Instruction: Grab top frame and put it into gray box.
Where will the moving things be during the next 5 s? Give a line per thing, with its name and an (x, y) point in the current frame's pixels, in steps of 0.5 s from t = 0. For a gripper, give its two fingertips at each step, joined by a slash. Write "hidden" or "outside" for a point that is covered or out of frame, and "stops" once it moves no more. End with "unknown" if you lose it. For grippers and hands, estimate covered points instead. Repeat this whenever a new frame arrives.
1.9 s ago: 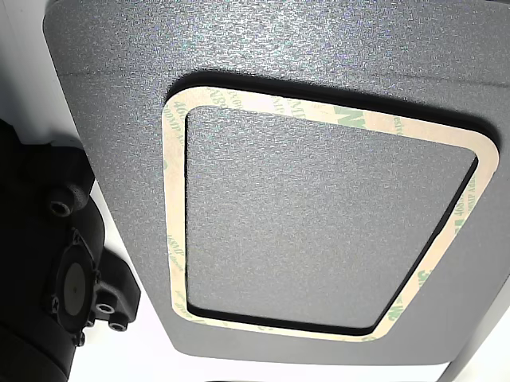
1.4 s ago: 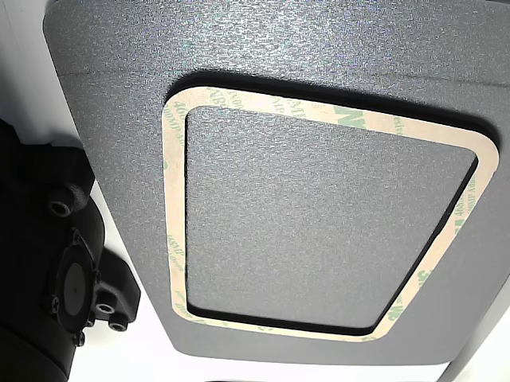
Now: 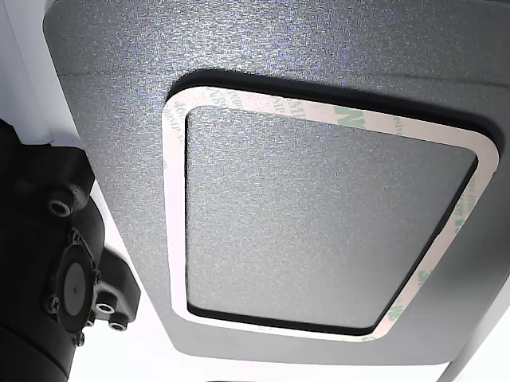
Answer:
adhesive-backed rectangular frame: (309, 213) (309, 213) (309, 213) (309, 213) (309, 213) (309, 213) (309, 213) (310, 208) (312, 202) hidden hidden
black robot gripper: outside outside (433, 327)/(494, 342) (436, 293)/(495, 307) (439, 259)/(497, 272) (441, 229)/(496, 241) (436, 217)/(487, 229) (443, 209)/(481, 220) (453, 207)/(478, 215) outside outside

